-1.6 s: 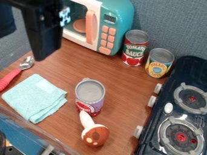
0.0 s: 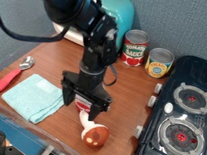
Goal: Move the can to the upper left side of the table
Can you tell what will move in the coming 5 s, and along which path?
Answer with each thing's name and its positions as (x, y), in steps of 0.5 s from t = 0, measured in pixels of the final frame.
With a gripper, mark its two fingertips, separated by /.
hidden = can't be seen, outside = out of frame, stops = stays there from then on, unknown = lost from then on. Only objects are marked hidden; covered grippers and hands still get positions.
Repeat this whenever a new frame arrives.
purple and red cherries can: (90, 98) (90, 97) (89, 97) (86, 91) (81, 82) (74, 71) (66, 59) (59, 50) stops
black robot gripper: (67, 104)/(92, 119) (71, 106)/(96, 117) (74, 108)/(100, 116) (72, 103)/(99, 108) (68, 93)/(93, 96) (61, 81)/(86, 82) (53, 68)/(77, 67) (47, 56)/(70, 54) (45, 51)/(71, 50) (46, 49)/(71, 48) (46, 49)/(71, 48)

